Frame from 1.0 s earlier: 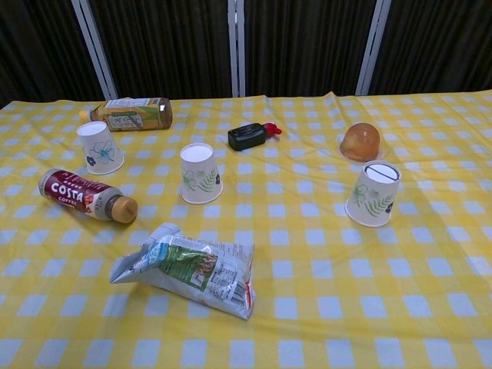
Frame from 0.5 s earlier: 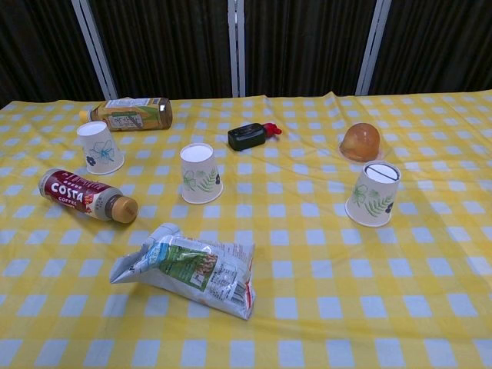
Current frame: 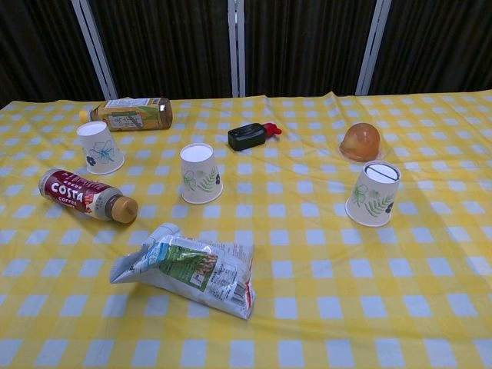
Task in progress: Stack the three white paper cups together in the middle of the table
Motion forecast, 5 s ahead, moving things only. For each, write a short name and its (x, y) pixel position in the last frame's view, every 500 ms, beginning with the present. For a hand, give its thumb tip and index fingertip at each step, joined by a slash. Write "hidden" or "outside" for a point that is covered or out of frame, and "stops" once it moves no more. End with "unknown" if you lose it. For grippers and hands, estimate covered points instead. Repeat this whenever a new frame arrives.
white paper cup with blue flower: (101, 148) (101, 148) (101, 148) (101, 148) (111, 137) (141, 115) (174, 117) (188, 133) (196, 155) (199, 164) (199, 164)
left robot hand: outside (22, 118)/(50, 81) (59, 135)/(86, 97) (82, 146)/(105, 118) (96, 137)/(112, 110) (123, 115)/(142, 83) (154, 118)/(179, 85) (163, 129)/(189, 93) (143, 126)/(176, 64) outside outside

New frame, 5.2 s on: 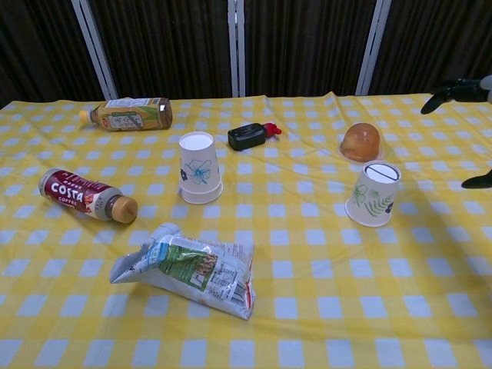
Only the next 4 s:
white paper cup with green fern and black line: (373, 194) (373, 194) (374, 195) (330, 159) (274, 131) (225, 123) (206, 119) (200, 144) (198, 161)
right robot hand: (463, 185)/(423, 112) (397, 204)/(365, 151) (389, 198)/(370, 163) (344, 160)/(330, 126) (288, 133)/(275, 96) (238, 124)/(227, 89) (217, 122)/(207, 86) (215, 125)/(198, 68) (286, 141)/(263, 67)

